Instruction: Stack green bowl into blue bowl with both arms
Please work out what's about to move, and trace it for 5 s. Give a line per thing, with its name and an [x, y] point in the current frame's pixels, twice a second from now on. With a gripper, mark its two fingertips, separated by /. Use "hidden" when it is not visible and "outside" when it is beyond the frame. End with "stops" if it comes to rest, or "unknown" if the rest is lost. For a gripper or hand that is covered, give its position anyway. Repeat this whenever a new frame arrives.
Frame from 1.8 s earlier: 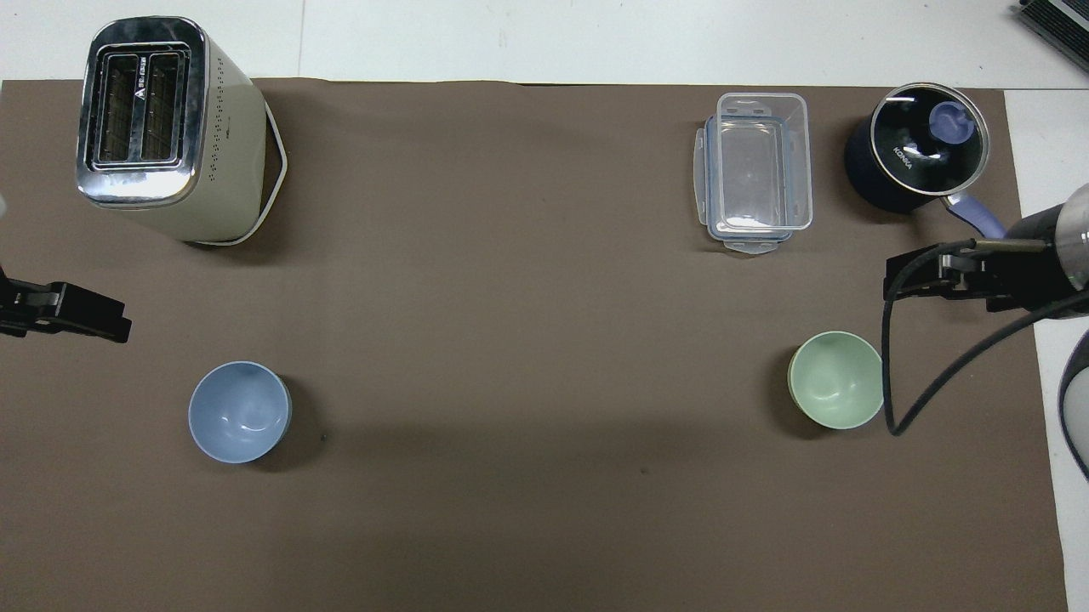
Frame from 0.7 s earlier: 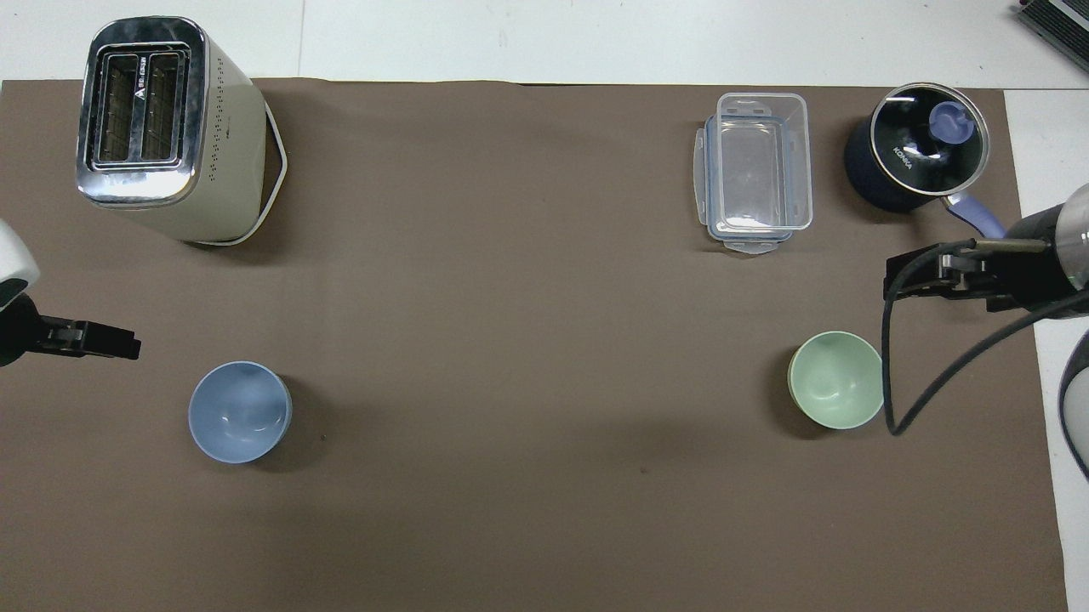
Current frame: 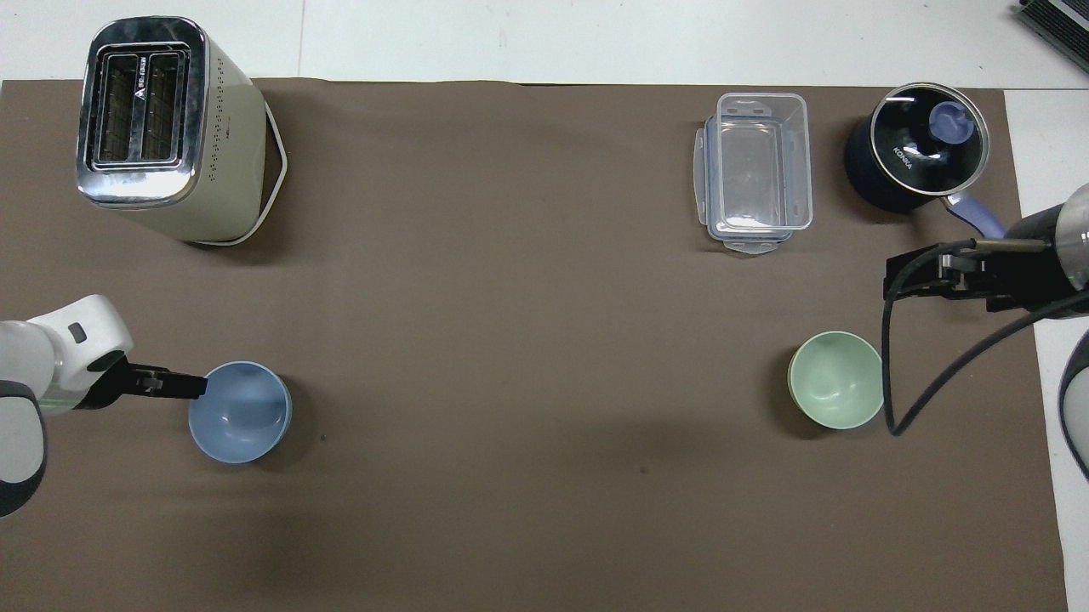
blue bowl: [238, 411] [239, 404] [228, 395] [263, 381] [384, 383] [497, 403] [524, 420] stops
robot's left gripper: [196, 382]/[133, 373] [213, 402]/[191, 400] [187, 387]/[184, 387] [202, 371]/[199, 371] [346, 369]/[344, 369] [468, 404]/[465, 404] [489, 402]/[458, 401] [420, 330]/[357, 336] [259, 290]/[186, 286] [116, 296]/[30, 287] [95, 313]/[6, 307]
robot's right gripper: [991, 299]/[893, 289] [991, 299]/[893, 289] [991, 299]/[893, 289] [991, 299]/[893, 289] [991, 299]/[893, 289] [991, 299]/[893, 289] [991, 299]/[893, 289] [1009, 299]/[910, 287] [1019, 296]/[926, 280] [922, 317]/[849, 305] [922, 351]/[858, 345]

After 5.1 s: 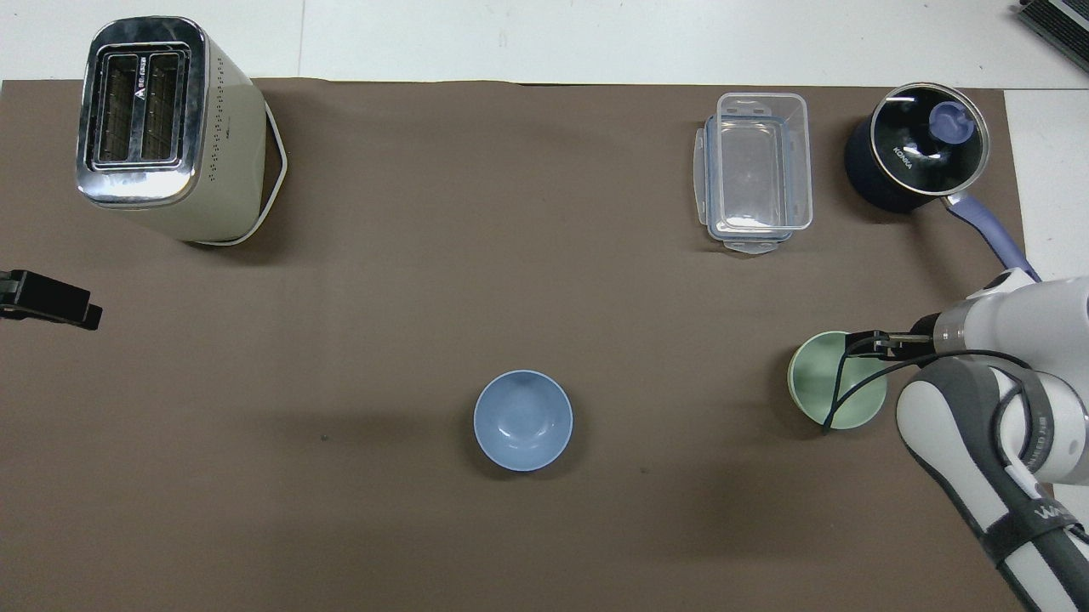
green bowl: [837, 379] [837, 379] [819, 369] [733, 379] [593, 402] [535, 415] [524, 422] stops
robot's left gripper: [87, 316]/outside [85, 317]/outside [82, 316]/outside [81, 316]/outside [81, 316]/outside [81, 316]/outside [81, 316]/outside [81, 316]/outside [93, 315]/outside [131, 314]/[34, 315] [132, 312]/[36, 313]
robot's right gripper: [920, 354]/[856, 349] [897, 370]/[848, 367] [869, 370]/[866, 370] [781, 374]/[778, 374] [644, 401]/[641, 401] [592, 411]/[589, 411] [583, 417]/[579, 417] [605, 383]/[560, 384] [781, 319]/[708, 313] [972, 259]/[881, 247] [1029, 271]/[927, 256]

